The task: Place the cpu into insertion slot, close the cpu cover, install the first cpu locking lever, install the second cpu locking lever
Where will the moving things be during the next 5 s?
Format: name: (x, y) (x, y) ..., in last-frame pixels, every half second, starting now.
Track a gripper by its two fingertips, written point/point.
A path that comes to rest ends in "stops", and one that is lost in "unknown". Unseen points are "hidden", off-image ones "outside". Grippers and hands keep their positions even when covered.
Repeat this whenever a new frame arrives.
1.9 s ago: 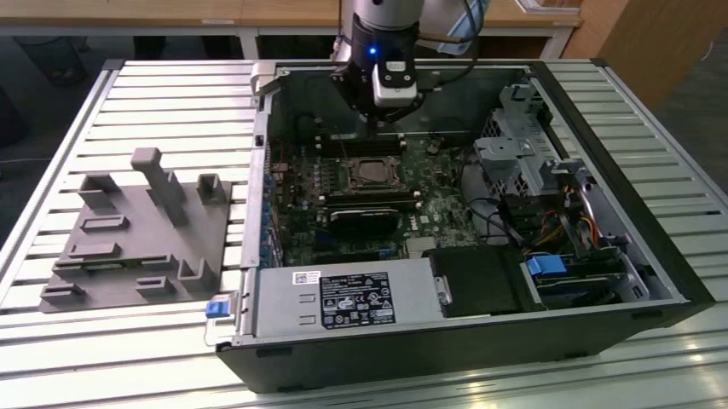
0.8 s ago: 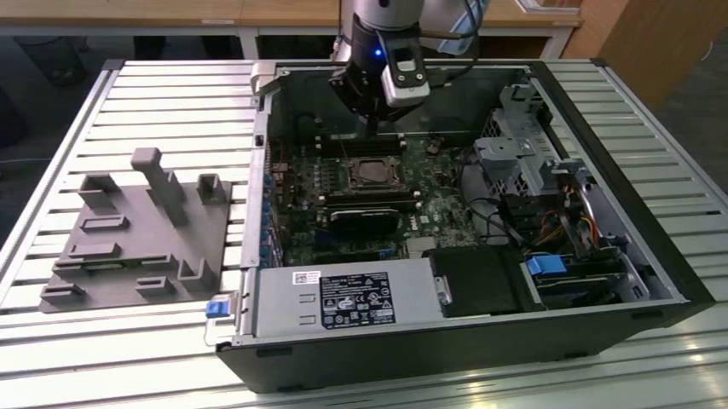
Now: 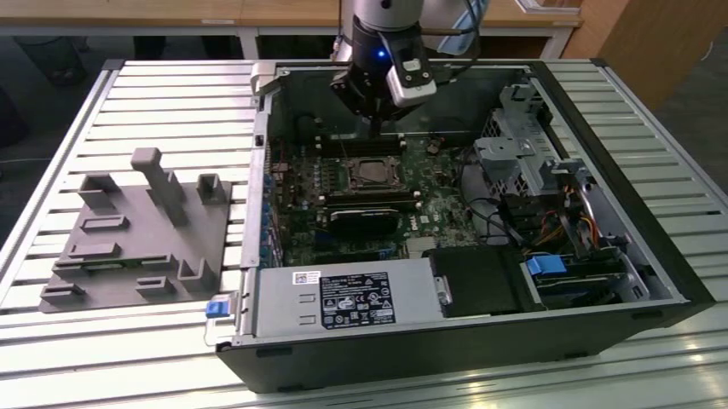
gripper: (375, 145)/(374, 145) (374, 145)/(374, 145) (374, 145)/(373, 145) (373, 146)/(373, 146) (368, 147)/(368, 147) (364, 148)/(364, 148) (361, 149)/(360, 149) (355, 151)/(355, 151) (347, 153)/(347, 153) (338, 154)/(338, 154) (335, 154)/(335, 154)

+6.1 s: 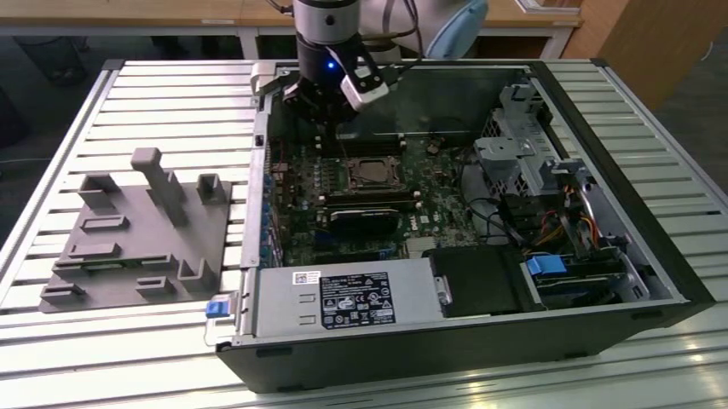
metal CPU locking lever: (342, 143) (343, 143) (343, 143) (344, 143) (347, 143) (351, 143) (362, 148) stops
gripper: (331, 147)/(331, 147) (332, 147)/(331, 147) (336, 146)/(336, 146) (338, 146)/(337, 146) (341, 146)/(340, 146) (347, 146)/(347, 146) (359, 146)/(359, 146) (363, 145)/(363, 145) stops

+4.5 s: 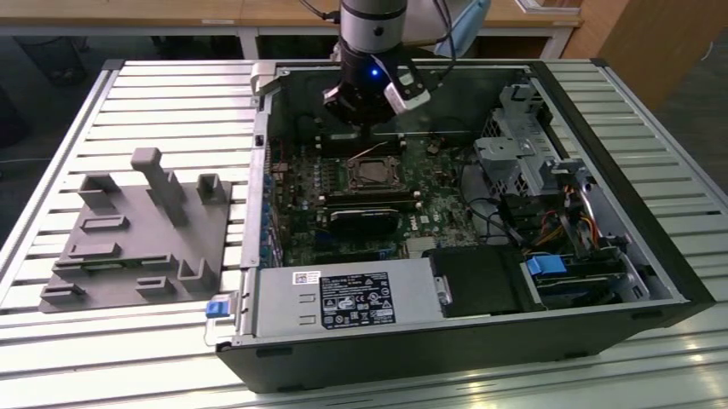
gripper: (364, 147)/(363, 147) (365, 147)/(365, 147) (367, 147)/(366, 147) (368, 148)/(367, 148) (370, 150)/(370, 150) (371, 151)/(371, 151) (371, 151)/(371, 151) (371, 151)/(371, 151) (374, 151)/(373, 151) stops

